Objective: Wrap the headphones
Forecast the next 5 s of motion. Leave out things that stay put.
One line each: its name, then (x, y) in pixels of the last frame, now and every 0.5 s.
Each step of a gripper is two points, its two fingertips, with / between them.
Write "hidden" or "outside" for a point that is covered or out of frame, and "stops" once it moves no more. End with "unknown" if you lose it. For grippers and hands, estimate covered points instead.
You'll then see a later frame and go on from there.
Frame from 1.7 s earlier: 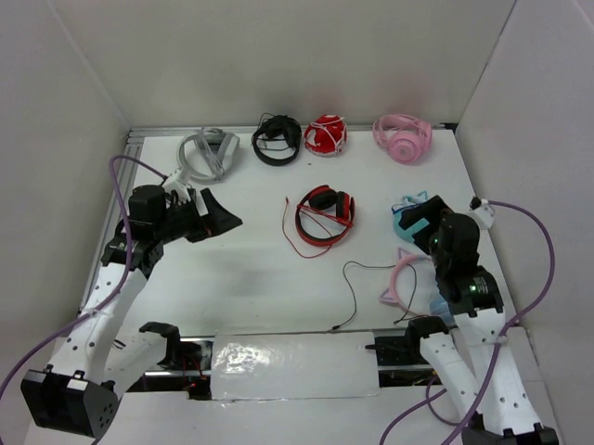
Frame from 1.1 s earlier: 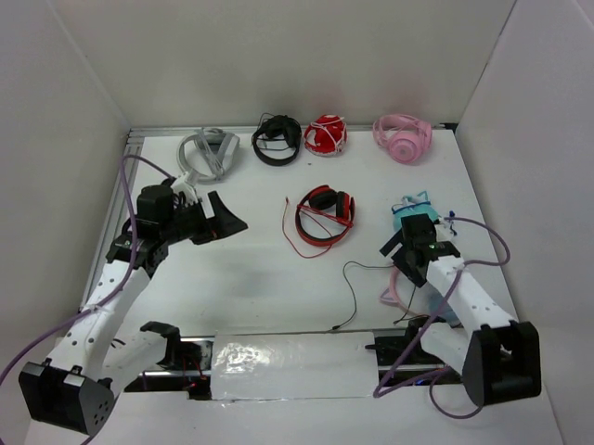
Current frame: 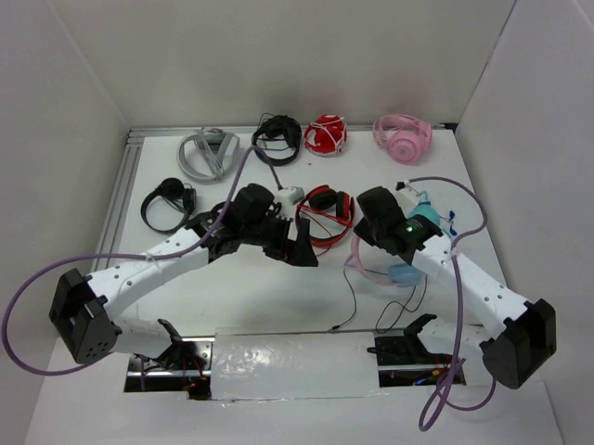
pink and blue cat-ear headphones: (386, 256) (365, 250) (355, 249) (345, 246) (337, 204) (319, 137) (301, 111) (278, 104) (264, 106) (255, 114) (257, 111)
robot's left gripper: (294, 254)/(317, 262) (314, 249)/(337, 257) (329, 248)/(337, 250) (324, 249)/(333, 251) (308, 225)/(318, 228) (288, 159)/(299, 161) (268, 135)/(279, 138) (249, 134)/(258, 138) (231, 139)/(239, 143) (225, 148)/(233, 152) (237, 145)/(246, 148)
robot's right gripper: (360, 228)/(361, 229) (337, 224)/(338, 226) (330, 222)/(331, 224) (326, 211)/(345, 226) (359, 212)/(384, 225) (332, 252)/(362, 253) (328, 260)/(357, 261) (347, 231)/(373, 246) (344, 212)/(371, 214) (341, 209)/(341, 209) (327, 224)/(349, 220)

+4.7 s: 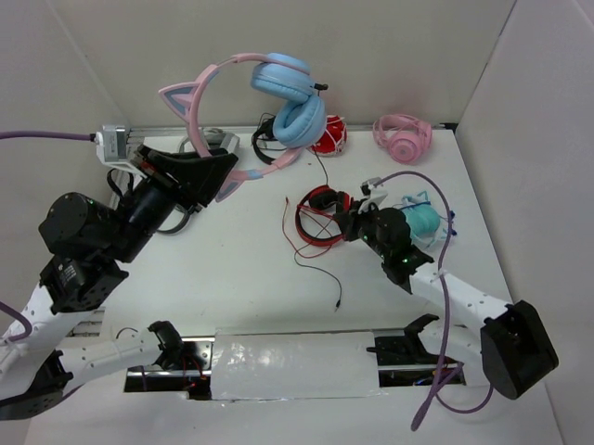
pink and blue cat-ear headphones: (252, 118) (259, 109) (224, 89) (209, 89) (210, 91) (229, 88) (249, 88) (278, 167) (301, 222) (310, 269) (310, 288)
robot's left gripper: (226, 149)/(235, 153) (231, 140)/(239, 144) (201, 129)/(206, 136) (187, 131)/(191, 139) (188, 133)/(193, 141) (191, 135)/(196, 143) (231, 125)/(244, 125) (251, 183)/(263, 188) (271, 226)/(279, 233) (277, 257)/(276, 266) (278, 274)/(273, 284)
robot's right gripper: (334, 215)/(334, 215) (332, 219)/(361, 216) (321, 208)/(350, 200) (333, 217)/(362, 214) (315, 253)/(341, 242) (300, 236)/(300, 236) (298, 272)/(298, 272) (328, 237)/(328, 237) (340, 215)/(340, 215) (366, 201)/(366, 201) (326, 166)/(326, 166)

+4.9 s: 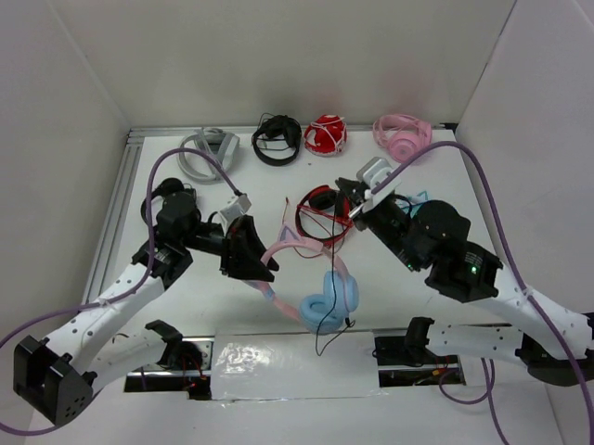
pink and blue cat-ear headphones: (312, 283) (305, 301) (299, 315) (296, 320) (297, 318) (303, 256) (278, 183) (255, 150) (256, 156) (273, 200) (290, 245)
robot's left gripper: (278, 268)/(274, 277) (276, 281)/(270, 291) (266, 294)/(258, 306) (263, 297)/(254, 310) (263, 292)/(253, 305) (266, 249)/(262, 265) (238, 184)/(244, 192) (220, 155)/(231, 154) (227, 159)/(239, 158) (244, 204)/(254, 209) (260, 241)/(265, 250)
robot's right gripper: (336, 179)/(336, 179) (316, 145)/(316, 145) (372, 139)/(372, 139) (337, 158)/(337, 158) (298, 190)/(298, 190) (282, 228)/(282, 228) (290, 256)/(290, 256) (304, 273)/(304, 273) (313, 270)/(313, 270) (336, 228)/(336, 228) (328, 204)/(328, 204)

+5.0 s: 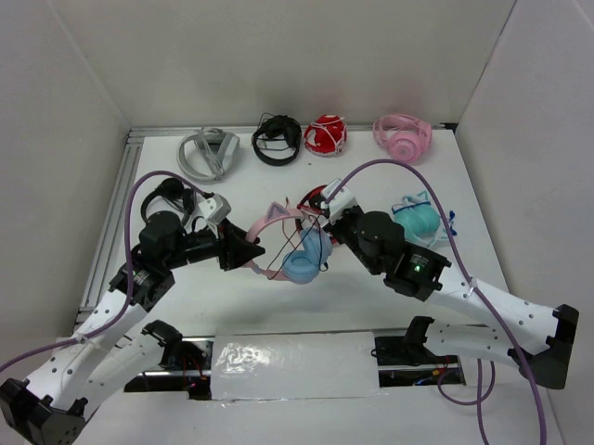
pink and blue cat-ear headphones: (291, 246) (302, 258) (294, 259) (292, 286) (291, 287) (294, 278) (299, 238) (297, 213) (287, 171) (274, 152) (254, 164)
robot's left gripper: (260, 241)/(265, 250) (272, 249)/(274, 259) (269, 250)/(269, 263) (264, 264)/(259, 278) (261, 272)/(253, 286) (263, 260)/(256, 272) (266, 226)/(261, 237) (256, 204)/(251, 216) (249, 174)/(249, 181) (247, 155)/(253, 155) (228, 164)/(237, 161)
robot's right gripper: (328, 204)/(328, 204) (324, 207)/(324, 207) (327, 211)/(327, 211) (319, 223)/(322, 215) (304, 225)/(306, 213) (279, 235)/(280, 222) (269, 233)/(270, 221) (260, 236)/(261, 231) (257, 254)/(257, 254) (247, 279)/(247, 279) (294, 262)/(294, 262)

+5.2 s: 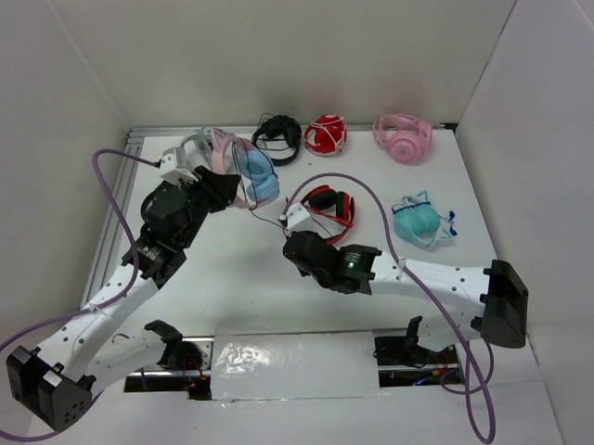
pink and blue cat-ear headphones: (245, 172) (262, 217) (281, 269) (287, 277) (293, 279) (303, 274) (324, 272) (340, 279) (348, 280) (351, 279) (356, 284)
robot's left gripper: (229, 177)/(238, 174) (248, 221)/(257, 222) (264, 252)/(270, 255) (271, 260)/(275, 261) (273, 261)/(277, 260) (277, 259)/(279, 259) (305, 258)/(307, 259) (322, 265)/(325, 265) (319, 273)/(324, 272) (315, 277)/(323, 278) (324, 281)/(330, 283)
robot's right gripper: (301, 252)/(301, 252) (295, 227)/(295, 227) (309, 240)/(309, 240) (320, 255)/(321, 255) (326, 257)/(326, 257) (328, 249)/(328, 249) (348, 244)/(348, 244) (359, 251)/(359, 251) (364, 254)/(365, 254) stops

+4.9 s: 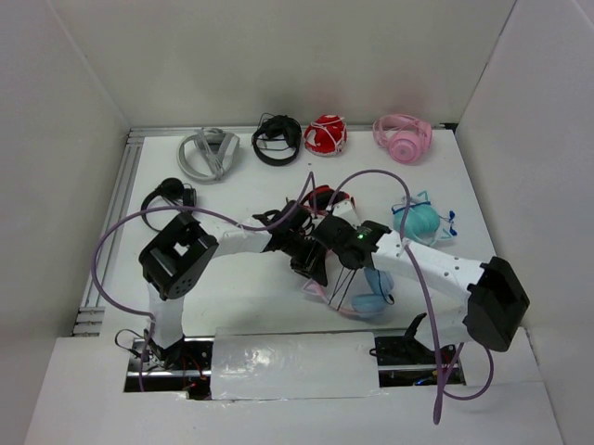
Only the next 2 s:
robot's left gripper: (320, 283)/(327, 284) (323, 277)/(342, 284) (318, 274)/(339, 281) (303, 236)/(327, 248) (214, 248)/(245, 236)
robot's right gripper: (364, 256)/(366, 255) (365, 255)/(369, 254) (371, 252)/(375, 251) (375, 209)/(410, 219) (433, 197)/(455, 224)

